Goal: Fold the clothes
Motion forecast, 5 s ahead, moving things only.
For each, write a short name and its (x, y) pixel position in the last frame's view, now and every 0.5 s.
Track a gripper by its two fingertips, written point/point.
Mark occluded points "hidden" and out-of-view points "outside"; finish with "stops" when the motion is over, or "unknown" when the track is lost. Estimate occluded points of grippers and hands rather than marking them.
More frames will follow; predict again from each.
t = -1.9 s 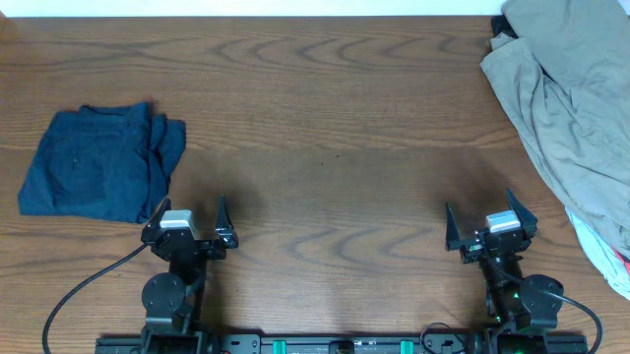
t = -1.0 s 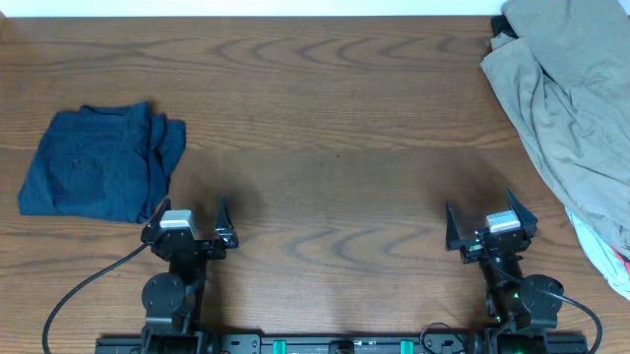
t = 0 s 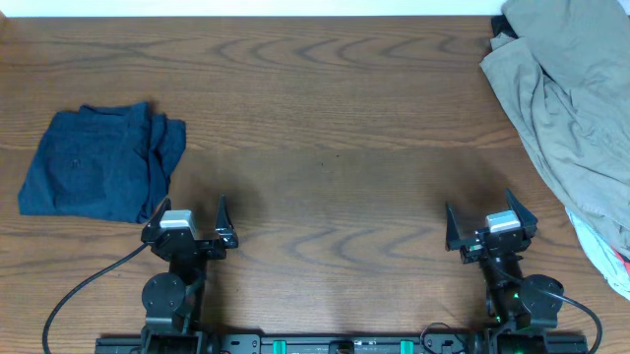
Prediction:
khaki shorts: (576, 108) (576, 108) (576, 108) (576, 108) (576, 108) (576, 108) (576, 108) (576, 108) (570, 97) (564, 86) (552, 80)
robot's left gripper: (170, 200)/(222, 198) (170, 200)/(222, 198) (170, 200)/(222, 198) (170, 200)/(222, 198) (174, 206)/(224, 202) (171, 225)/(221, 217) (179, 233)/(230, 226) stops
robot's right gripper: (448, 204)/(503, 190) (448, 204)/(503, 190) (448, 204)/(503, 190) (448, 204)/(503, 190) (447, 204)/(501, 191) (461, 195)/(516, 188) (461, 170)/(512, 170) (520, 158)/(564, 171) (558, 174)/(582, 180) (570, 154)/(570, 154) (473, 105)/(473, 105)

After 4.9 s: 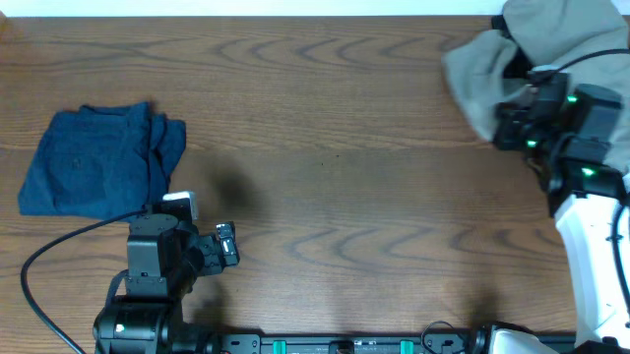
khaki shorts: (559, 77) (526, 92) (492, 107) (459, 122) (459, 122) (459, 122) (459, 122) (454, 123) (399, 135) (386, 138) (386, 138)
robot's left gripper: (183, 232)/(233, 225) (183, 231)/(232, 225) (187, 217)/(232, 203) (236, 198)/(276, 188) (325, 206)/(361, 208) (364, 204)/(399, 201) (386, 217)/(408, 204) (382, 215)/(383, 215) (221, 149)/(247, 131) (276, 175)/(310, 159) (310, 168)/(340, 155)
robot's right gripper: (498, 104)/(498, 104) (388, 126)/(416, 119) (466, 163)/(518, 175) (512, 177)/(559, 205) (497, 190)/(543, 217) (492, 190)/(538, 217) stops

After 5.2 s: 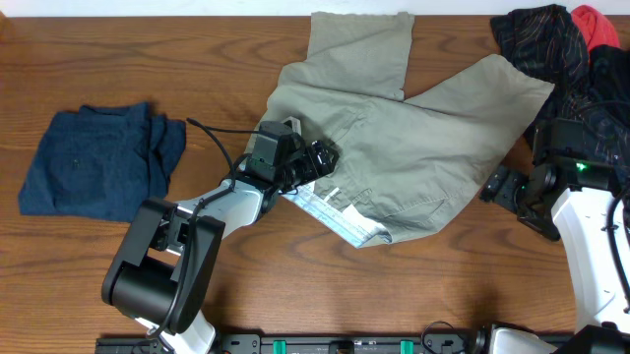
khaki shorts: (386, 138) (386, 138) (384, 145) (359, 160) (359, 159) (357, 156) (334, 146) (316, 141) stops
robot's left gripper: (311, 166)/(338, 154) (323, 144)/(324, 143) (293, 189)/(293, 188) (246, 212)/(272, 196) (231, 196)/(253, 180) (237, 195)/(252, 185) (218, 148)/(219, 147) (191, 158)/(226, 132) (231, 224)/(266, 196) (235, 258)/(271, 225) (253, 274)/(268, 230)
robot's right gripper: (491, 195)/(537, 222) (491, 195)/(537, 222) (491, 194)/(537, 221) (491, 194)/(537, 221) (491, 193)/(537, 220) (490, 193)/(535, 220) (490, 190)/(535, 217) (486, 179)/(529, 206) (478, 177)/(522, 202) stops

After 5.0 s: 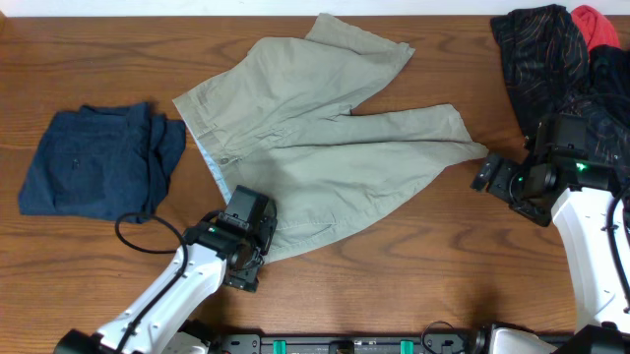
khaki shorts: (313, 141) (313, 141) (306, 160) (301, 173) (301, 173) (301, 173) (301, 173) (301, 174) (315, 172) (343, 165) (359, 146)
robot's left gripper: (253, 274)/(268, 230) (265, 267)/(272, 237) (262, 266)/(263, 264) (224, 284)/(225, 283) (223, 284)/(224, 282) (223, 283)/(224, 282) (222, 285)/(223, 284) (222, 286)/(223, 284) (236, 288)/(237, 287) (258, 247)/(259, 247) (240, 223)/(241, 222)
robot's right gripper: (477, 179)/(520, 203) (477, 179)/(520, 203) (477, 179)/(520, 204) (437, 205)/(476, 225) (423, 228)/(460, 251) (432, 227)/(467, 258) (451, 237)/(451, 237) (453, 243)/(453, 243) (497, 210)/(497, 210) (531, 196)/(531, 196) (547, 147)/(547, 147)

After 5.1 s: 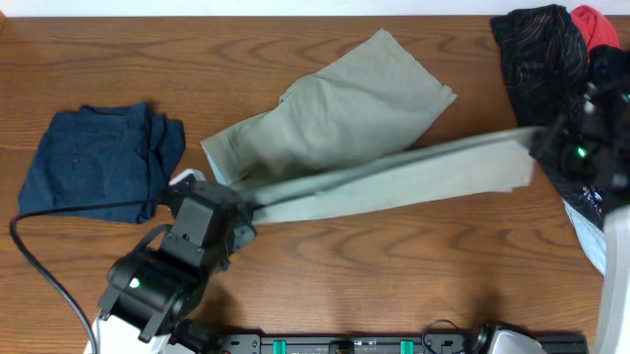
khaki shorts: (362, 143) (340, 126) (329, 125) (319, 124) (317, 129) (348, 157) (361, 175) (361, 175) (361, 175) (361, 175) (369, 177)
robot's left gripper: (232, 213)/(233, 213) (197, 152)/(198, 151) (182, 155)/(201, 115) (194, 176)/(218, 139) (199, 182)/(227, 148) (217, 216)/(251, 189) (217, 231)/(252, 204) stops
robot's right gripper: (533, 130)/(533, 130) (471, 50)/(471, 50) (392, 36)/(430, 41) (418, 78)/(452, 86) (437, 111)/(438, 111) (491, 181)/(491, 181) (482, 166)/(502, 174) (414, 143)/(419, 142) (382, 149)/(387, 148) (430, 133)/(452, 132) (478, 135)/(509, 143)

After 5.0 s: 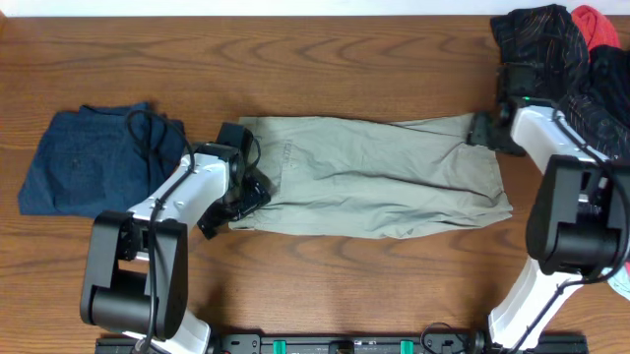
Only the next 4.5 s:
khaki shorts: (369, 177) (370, 177) (371, 177) (368, 180) (345, 182) (316, 180) (309, 184) (309, 184) (318, 183) (331, 182)
robot's left gripper: (216, 230)/(255, 207) (204, 187)/(245, 168) (230, 189)/(268, 178) (263, 188)/(264, 188) (243, 185)/(244, 185) (239, 169)/(240, 169) (249, 167)/(250, 166) (247, 167)/(248, 167) (266, 167)/(267, 166) (322, 158)/(323, 157)
robot's right gripper: (478, 135)/(509, 143) (464, 115)/(503, 124) (443, 133)/(481, 139) (442, 135)/(481, 142) (420, 160)/(420, 160) (323, 205)/(323, 205) (284, 226)/(284, 226) (367, 171)/(370, 171) (414, 198)/(414, 198) (407, 196)/(407, 196)

